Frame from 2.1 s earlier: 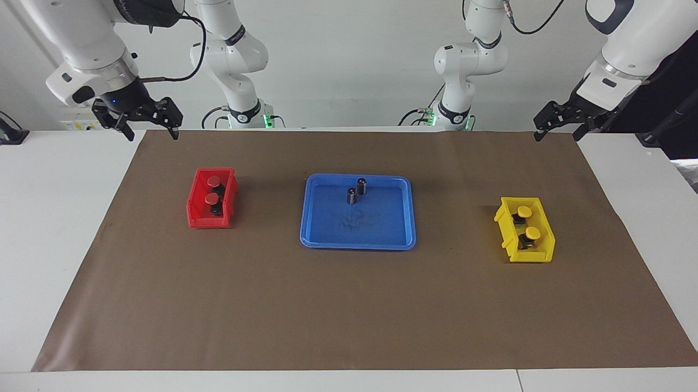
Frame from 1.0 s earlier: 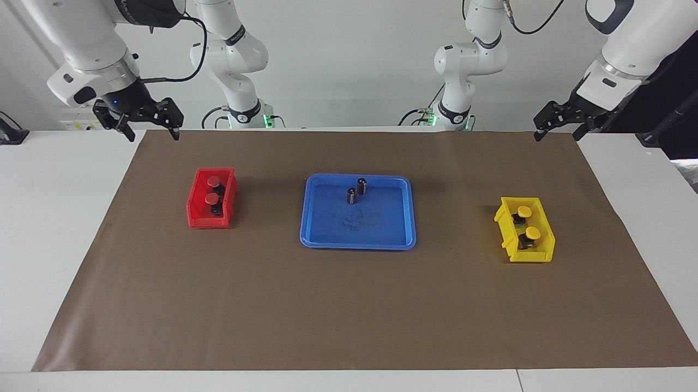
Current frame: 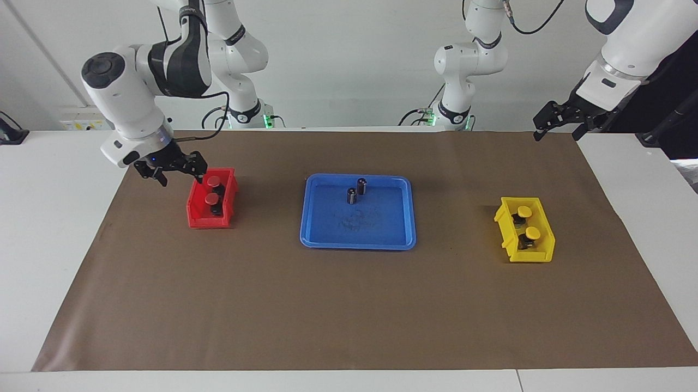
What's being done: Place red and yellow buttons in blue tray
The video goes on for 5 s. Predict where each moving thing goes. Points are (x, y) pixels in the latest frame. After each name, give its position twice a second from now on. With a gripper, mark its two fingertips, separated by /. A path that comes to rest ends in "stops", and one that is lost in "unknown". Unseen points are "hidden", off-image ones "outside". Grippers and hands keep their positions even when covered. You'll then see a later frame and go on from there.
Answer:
red button: (214, 204) (214, 204) (214, 204) (214, 204) (214, 204) (214, 204) (214, 204) (214, 204) (213, 203) (236, 199) (278, 196)
robot's left gripper: (539, 138)/(575, 137) (540, 138)/(576, 137) (540, 138)/(576, 137) (540, 138)/(576, 137) (541, 138)/(576, 137) (541, 138)/(576, 136) (541, 138)/(576, 136) (546, 137)/(581, 135) (547, 137)/(581, 135) (550, 137)/(584, 135) (553, 150)/(586, 146)
robot's right gripper: (166, 183)/(199, 182) (180, 199)/(209, 197) (187, 203)/(213, 201) (198, 207)/(222, 205) (198, 207)/(222, 205) (195, 206)/(219, 204) (195, 206)/(218, 204) (199, 204)/(221, 202) (205, 204)/(217, 203) (195, 191)/(208, 189) (275, 193)/(290, 193)

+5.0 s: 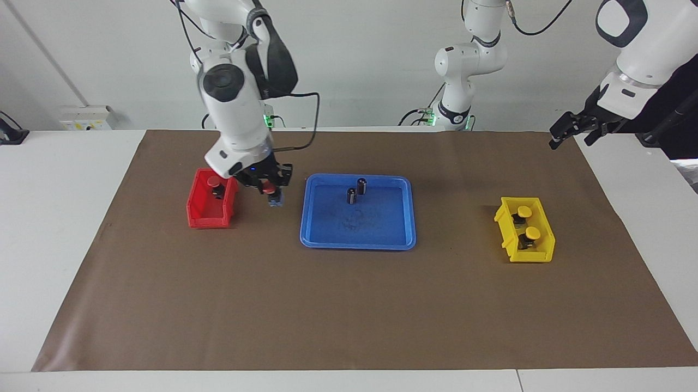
red button: (272, 194) (338, 220) (349, 218) stops
yellow button: (529, 237) (529, 237) (529, 237) (529, 237) (531, 237) (539, 227) (457, 221) (408, 222) (389, 219) (372, 219) (373, 220)
robot's left gripper: (555, 147)/(588, 143) (537, 187)/(563, 183) (530, 218)/(553, 215) (523, 234)/(545, 231) (527, 235)/(539, 233) (548, 220)/(562, 218) (451, 217)/(465, 215) (404, 219)/(418, 218) (377, 214)/(389, 214) (365, 216)/(377, 215) (366, 217)/(378, 216)
robot's right gripper: (264, 192)/(279, 192) (335, 219)/(349, 220) (342, 217)/(355, 218) (331, 217)/(355, 219) (233, 201)/(261, 201) (199, 183)/(223, 181) (193, 185)/(214, 183) (198, 188)/(219, 186) (202, 187)/(222, 184) (205, 185)/(223, 183) (208, 185)/(220, 183)

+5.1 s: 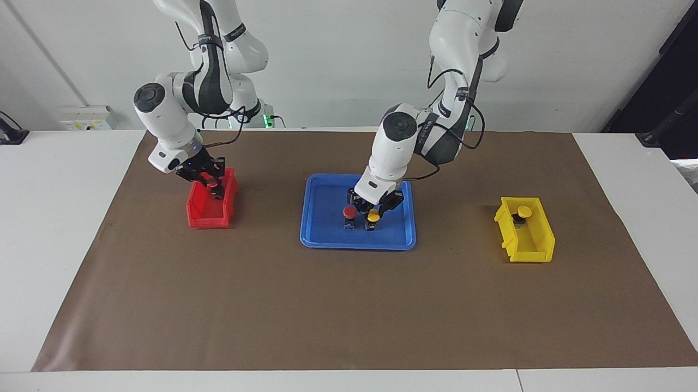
red button: (215, 187) (218, 186) (259, 200) (306, 216) (319, 217) stops
yellow button: (521, 217) (521, 217) (521, 217) (521, 217) (521, 217) (521, 217) (521, 217) (522, 217) (523, 214) (493, 209) (407, 219)
robot's left gripper: (366, 217)/(379, 216) (366, 217)/(380, 216) (371, 203)/(395, 200) (441, 176)/(472, 173) (532, 154)/(567, 153) (535, 196)/(564, 193) (526, 216)/(546, 214) (517, 215)/(535, 213) (523, 215)/(535, 214) (490, 209)/(503, 207) (400, 221)/(412, 218)
robot's right gripper: (207, 185)/(220, 183) (202, 181)/(216, 178) (251, 196)/(266, 195) (304, 215)/(319, 214) (310, 215)/(323, 213) (313, 216)/(330, 213) (263, 208)/(298, 207) (185, 176)/(224, 181) (147, 146)/(186, 151) (132, 143)/(171, 147) (132, 143)/(171, 147)

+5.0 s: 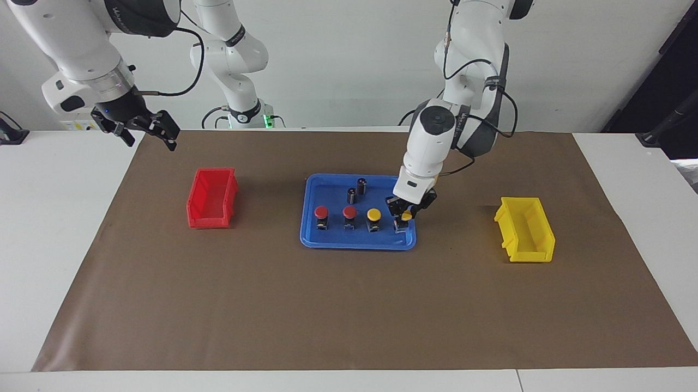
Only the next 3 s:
robot's left gripper: (398, 220)/(410, 217) (387, 220)/(399, 217) (389, 221)/(401, 218) (390, 221)/(402, 218) (390, 211)/(417, 204) (445, 184)/(476, 178) (534, 142)/(570, 141)

